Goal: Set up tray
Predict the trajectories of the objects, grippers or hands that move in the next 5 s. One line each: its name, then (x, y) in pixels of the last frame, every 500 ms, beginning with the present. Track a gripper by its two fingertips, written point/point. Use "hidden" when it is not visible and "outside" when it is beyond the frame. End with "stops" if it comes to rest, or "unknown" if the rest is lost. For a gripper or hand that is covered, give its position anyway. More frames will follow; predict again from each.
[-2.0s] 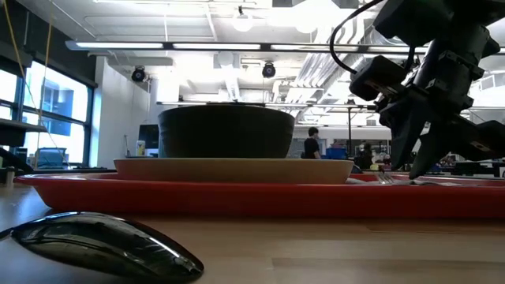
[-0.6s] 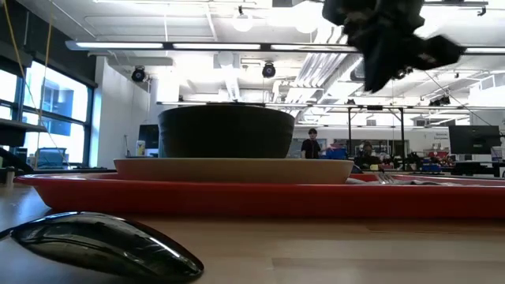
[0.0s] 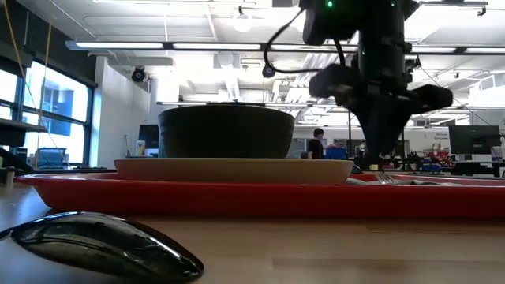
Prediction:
robot's right gripper: (378, 153)/(385, 154) (383, 175)/(402, 177) (393, 187)/(399, 187) (401, 188)/(406, 188) (407, 176)/(412, 176) (398, 181)/(407, 181) (405, 186)/(407, 186) (406, 186)/(410, 186) (397, 185)/(407, 185) (403, 196)/(409, 196) (409, 190)/(414, 190)

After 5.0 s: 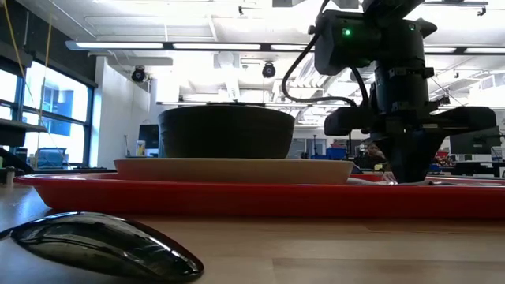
robot's right gripper: (409, 190)/(414, 190) (407, 190)/(414, 190) (392, 170)/(407, 171) (422, 166)/(427, 165) (415, 180)/(418, 180) (418, 179)/(430, 179) (416, 188)/(428, 187) (412, 193)/(424, 191) (400, 191)/(411, 190) (407, 185)/(419, 183) (391, 142)/(402, 143)

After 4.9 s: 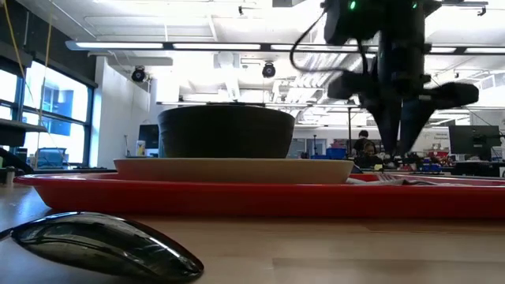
robot's left gripper: outside outside outside (11, 9)/outside outside outside outside (100, 22)/(99, 18) outside outside outside
robot's right gripper: (393, 154)/(405, 155) (373, 74)/(384, 83) (392, 32)/(401, 46) outside/(486, 6) outside outside outside outside outside outside outside

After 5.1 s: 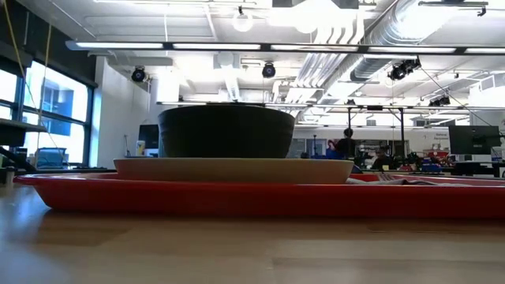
metal spoon: hidden hidden hidden hidden hidden hidden hidden hidden hidden (352, 121) (360, 159)
robot's right gripper: outside outside outside outside outside outside outside outside outside (369, 108)/(369, 108) (371, 155)/(371, 155)

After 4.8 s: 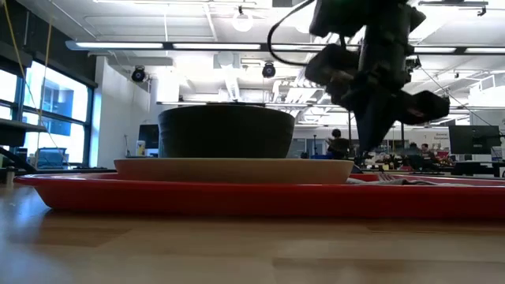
metal spoon: (357, 150) (366, 172) (371, 175) (372, 177) (371, 177) stops
robot's right gripper: (368, 147)/(368, 147) (372, 173)/(372, 173) (379, 178)/(379, 178) (379, 178)/(386, 180) (373, 177)/(380, 179) (371, 179)/(375, 181) (370, 180)/(375, 181) (368, 178)/(373, 180) (359, 138)/(364, 142) (348, 34)/(350, 38) outside

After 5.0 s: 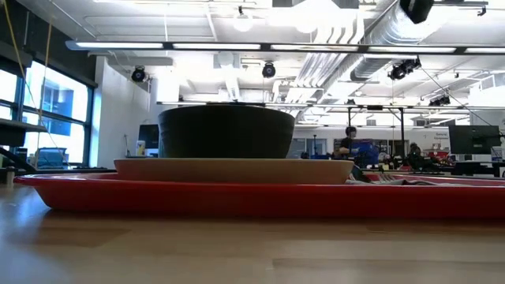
robot's left gripper: outside outside (138, 41)/(138, 41) (128, 82)/(128, 82) (128, 85)/(128, 84) (134, 93)/(132, 86) (130, 91)/(130, 91) (138, 102)/(132, 93) stops
robot's right gripper: outside (389, 8)/(389, 8) (394, 36)/(394, 36) (396, 47)/(396, 47) (392, 59)/(392, 59) (395, 68)/(395, 68) (396, 81)/(396, 81) stops

